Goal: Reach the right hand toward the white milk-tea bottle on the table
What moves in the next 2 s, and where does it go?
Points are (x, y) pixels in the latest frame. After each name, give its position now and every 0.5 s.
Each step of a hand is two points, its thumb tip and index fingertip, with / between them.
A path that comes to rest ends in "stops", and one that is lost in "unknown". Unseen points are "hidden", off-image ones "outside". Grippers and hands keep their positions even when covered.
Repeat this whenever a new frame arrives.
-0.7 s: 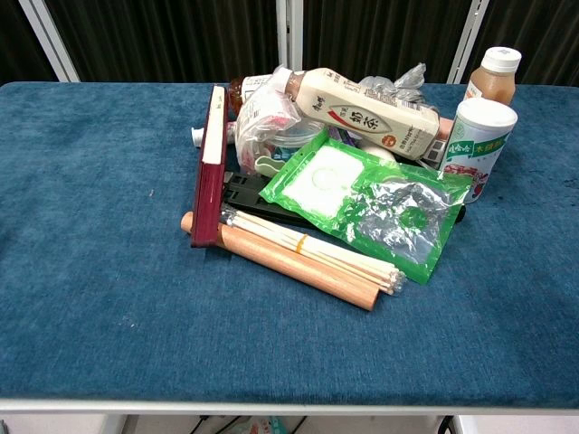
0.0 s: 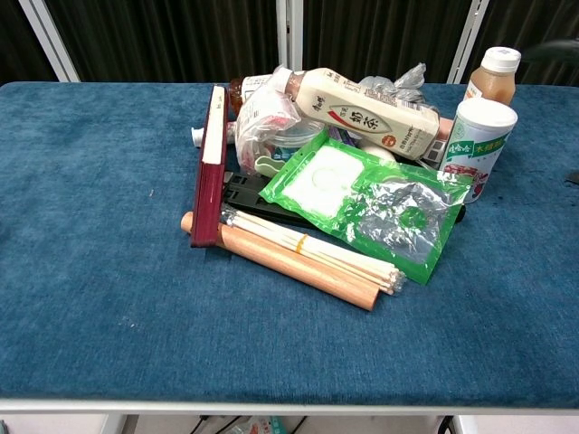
white milk-tea bottle: (360, 112) (360, 112) (352, 102) (269, 83) (163, 76)
right robot hand: (567, 178)/(525, 54) (421, 143)/(389, 58) (339, 120)/(322, 56) (255, 107)/(241, 31) (158, 110)/(136, 18)

